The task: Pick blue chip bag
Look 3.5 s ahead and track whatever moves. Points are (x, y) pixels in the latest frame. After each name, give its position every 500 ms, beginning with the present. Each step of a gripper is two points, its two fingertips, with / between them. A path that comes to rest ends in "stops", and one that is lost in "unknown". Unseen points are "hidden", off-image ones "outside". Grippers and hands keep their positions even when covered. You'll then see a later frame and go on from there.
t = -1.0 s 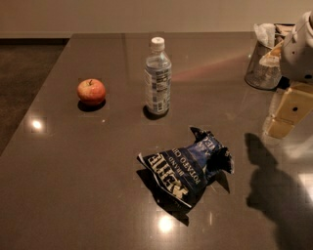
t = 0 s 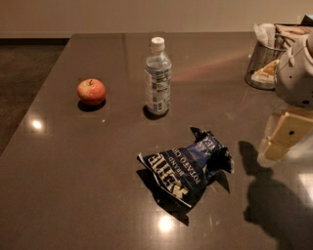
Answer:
blue chip bag: (187, 167) (187, 167) (187, 167) (185, 168) (179, 172) (182, 160) (185, 147) (187, 139)
robot gripper: (252, 78)/(263, 164) (234, 101)/(246, 189) (216, 120)/(224, 207) (201, 129)/(205, 202) (190, 142)/(189, 186) (190, 135)/(190, 170) (191, 129)/(191, 154) (191, 124)/(191, 143)

